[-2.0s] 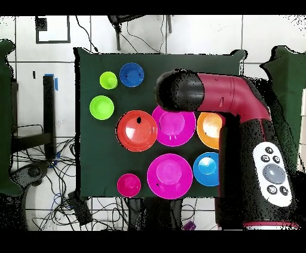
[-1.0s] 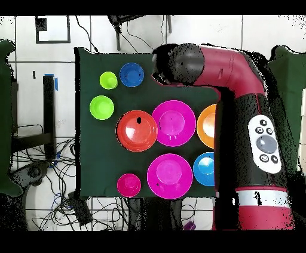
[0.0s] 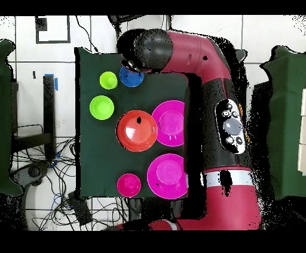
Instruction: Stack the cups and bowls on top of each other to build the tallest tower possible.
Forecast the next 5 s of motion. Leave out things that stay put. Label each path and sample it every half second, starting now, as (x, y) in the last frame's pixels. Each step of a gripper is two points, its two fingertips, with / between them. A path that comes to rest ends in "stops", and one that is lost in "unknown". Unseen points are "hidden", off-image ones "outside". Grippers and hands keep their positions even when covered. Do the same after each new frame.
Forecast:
gripper: (137, 61)/(144, 51) (122, 56)/(130, 48) (125, 55)/(134, 48) (127, 56)/(136, 49) (127, 57)/(136, 50) (127, 58)/(136, 51) (127, 60)/(136, 53) (125, 63)/(133, 57) (123, 68)/(131, 61) (123, 70)/(131, 63) (119, 70)/(127, 64)

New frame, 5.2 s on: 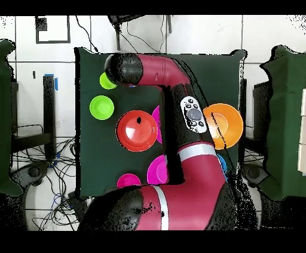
gripper: (115, 68)/(123, 61) (113, 64)/(121, 58) (111, 68)/(119, 62) (110, 70)/(117, 64) (110, 75)/(118, 69) (111, 79)/(118, 73) (113, 83)/(120, 77) stops

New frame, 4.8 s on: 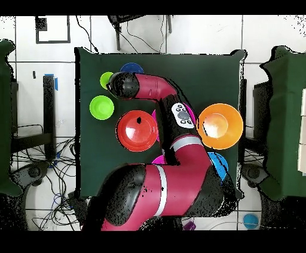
small lime green cup: (109, 80) (111, 86) (111, 85) (111, 85) (111, 85) (109, 84) (109, 84) hidden hidden hidden (109, 84)
gripper: (114, 84)/(121, 79) (117, 81)/(117, 81) (117, 81)/(117, 81) (117, 81)/(117, 81) (117, 81)/(117, 81) (113, 84)/(120, 79) (111, 85)/(118, 79) (107, 83)/(114, 78) (107, 83)/(114, 77) (109, 83)/(116, 78) (115, 82)/(116, 81)

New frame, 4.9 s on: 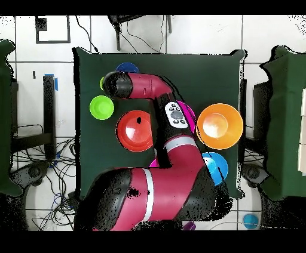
small lime green cup: (109, 84) (109, 85) hidden hidden hidden hidden (123, 77) (127, 79) (130, 79) (131, 84) (142, 92)
gripper: (113, 83)/(117, 80) (116, 82)/(116, 82) (116, 81)/(116, 81) (117, 76)/(117, 76) (118, 69)/(118, 69) (125, 66)/(125, 66) (134, 71)/(134, 71) (137, 74)/(137, 74) (139, 73)/(139, 73) (141, 78)/(141, 78) (149, 87)/(149, 87)

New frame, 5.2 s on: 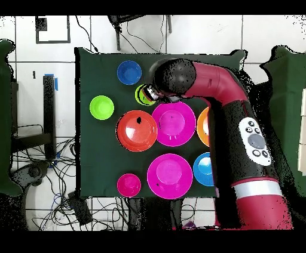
small lime green cup: (146, 95) (149, 103) (147, 109) (143, 110) (140, 110) (139, 109) (140, 110) (141, 110) (141, 110) (141, 111) (142, 112)
gripper: (155, 90)/(155, 90) (160, 99)/(160, 99) (155, 105)/(155, 105) (150, 105)/(150, 105) (148, 104)/(148, 104) (147, 103)/(147, 103) (149, 104)/(149, 104) stops

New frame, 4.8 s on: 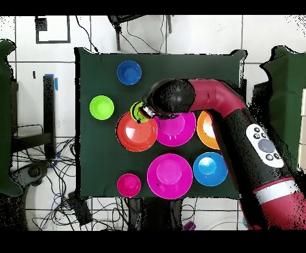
small lime green cup: (141, 112) (143, 114) (141, 114) (137, 114) (135, 115) (136, 117) (137, 116) (135, 116) (135, 116) (141, 122) (147, 129)
gripper: (148, 106)/(148, 106) (150, 108)/(150, 108) (149, 110)/(149, 110) (142, 106)/(142, 106) (141, 107)/(141, 107) (142, 109)/(142, 109) (143, 107)/(143, 107) (143, 106)/(143, 106) (141, 109)/(141, 109) (147, 114)/(147, 114) (152, 123)/(152, 123)

